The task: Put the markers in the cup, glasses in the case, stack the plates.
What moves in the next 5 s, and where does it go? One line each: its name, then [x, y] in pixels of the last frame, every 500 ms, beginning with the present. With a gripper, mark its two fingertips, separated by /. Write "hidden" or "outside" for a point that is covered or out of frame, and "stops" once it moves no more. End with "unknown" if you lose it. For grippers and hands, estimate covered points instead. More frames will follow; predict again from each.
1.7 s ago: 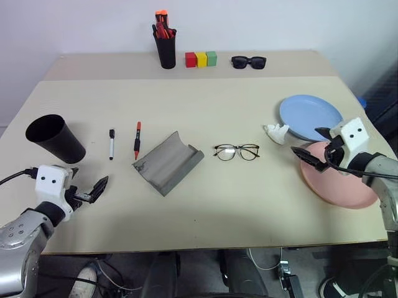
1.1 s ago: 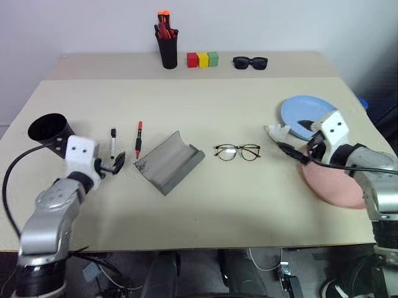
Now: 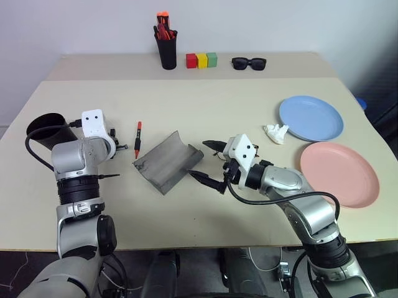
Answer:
white marker with black cap: [112, 144] [72, 124] [32, 104] hidden hidden hidden hidden hidden hidden hidden hidden
red and black marker: [138, 140] [138, 140] [138, 140] [138, 140] [137, 141] [118, 115] [78, 81] [45, 97] [64, 137] stops
left gripper: [109, 146]/[114, 146] [72, 126]/[76, 126] [34, 107]/[37, 106] [37, 85]/[62, 84] [77, 99]/[109, 97] [111, 121]/[124, 120] [76, 87]/[81, 86] [36, 97]/[42, 95] [95, 95]/[119, 103] [161, 154]/[175, 167] [169, 172]/[175, 183]
right gripper: [187, 171]/[202, 143] [174, 155]/[192, 128] [161, 140]/[182, 113] [160, 138]/[180, 112] [165, 136]/[185, 111] [171, 135]/[191, 109] [167, 138]/[188, 111] [163, 140]/[183, 113] [173, 142]/[192, 114] [211, 154]/[226, 125] [225, 156]/[236, 129]

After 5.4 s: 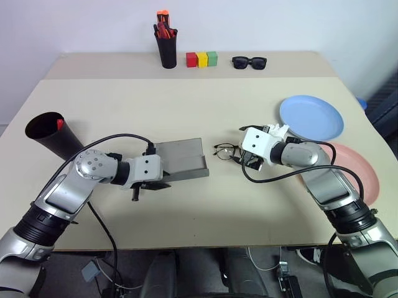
round clear-lens eyeglasses: [235, 151] [235, 151] [220, 150] [172, 153] [178, 162] [173, 165] [173, 165] [174, 165] [174, 165] [174, 163] [174, 155]
left gripper: [170, 174]/[172, 186] [165, 150]/[174, 173] [139, 158]/[156, 175] [107, 167]/[129, 180] [126, 142]/[140, 150] [151, 123]/[157, 126] [144, 135]/[150, 138] [136, 142]/[142, 145] [135, 142]/[141, 146] [136, 144]/[143, 147] [138, 144]/[144, 147]
right gripper: [230, 156]/[239, 129] [233, 156]/[240, 133] [225, 150]/[227, 145] [175, 150]/[176, 145] [180, 159]/[184, 145] [183, 154]/[188, 134] [183, 156]/[186, 146] [182, 155]/[182, 149] [184, 149]/[183, 142] [184, 157]/[182, 145] [188, 148]/[185, 140]

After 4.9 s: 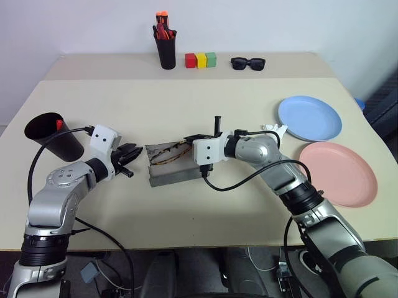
round clear-lens eyeglasses: [173, 153] [180, 162] [178, 157] [178, 157] [176, 162] [173, 168] [173, 169] [173, 169] [175, 169] [177, 169] [179, 169]
right gripper: [187, 144]/[183, 138] [193, 161]/[190, 150] [192, 149]/[193, 128] [195, 142]/[194, 138] [188, 155]/[188, 152] [181, 169]/[182, 166] [180, 165]/[181, 162] [178, 161]/[180, 158] [178, 155]/[179, 152] [178, 150]/[178, 147] [178, 145]/[177, 142]

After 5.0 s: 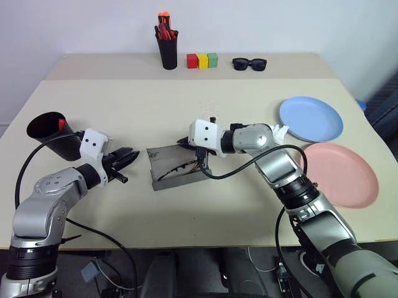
gray glasses case: [178, 165] [177, 165] [177, 165] [178, 165] [178, 165] [179, 165] [180, 165] [181, 165] [181, 165] [183, 174] [184, 175]
left gripper: [133, 148]/[140, 151] [133, 150]/[139, 153] [133, 149]/[139, 152] [133, 149]/[139, 152] [134, 149]/[140, 152] [134, 150]/[140, 152] [139, 144]/[145, 147] [151, 132]/[157, 135] [169, 135]/[173, 138] [175, 158]/[180, 163] [177, 155]/[182, 158]
right gripper: [178, 145]/[177, 142] [183, 166]/[184, 163] [182, 170]/[183, 166] [182, 167]/[183, 162] [185, 158]/[185, 154] [188, 149]/[186, 146] [191, 147]/[190, 144] [200, 150]/[199, 147] [214, 150]/[215, 146] [227, 150]/[228, 147] [243, 132]/[245, 130]

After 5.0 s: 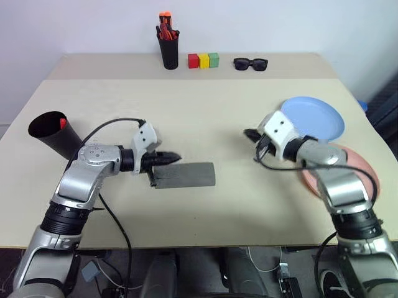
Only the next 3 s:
red and black marker: [64, 137] [64, 137] [64, 137] [73, 134] [62, 140] [67, 138] [67, 138]
blue plate: [313, 119] [312, 118] [312, 116] [348, 117] [338, 172] [343, 173] [342, 175]
crumpled white tissue: hidden hidden [274, 133] [284, 136] [271, 132] [275, 134] [321, 129]
left gripper: [177, 155]/[182, 158] [173, 144]/[178, 146] [172, 145]/[176, 147] [173, 139]/[178, 142] [182, 141]/[186, 143] [167, 143]/[172, 145] [151, 142]/[155, 143]
right gripper: [243, 132]/[245, 130] [271, 131]/[276, 124] [290, 134]/[295, 129] [328, 142]/[332, 135] [285, 150]/[297, 132] [269, 140]/[278, 131] [318, 133]/[322, 129]

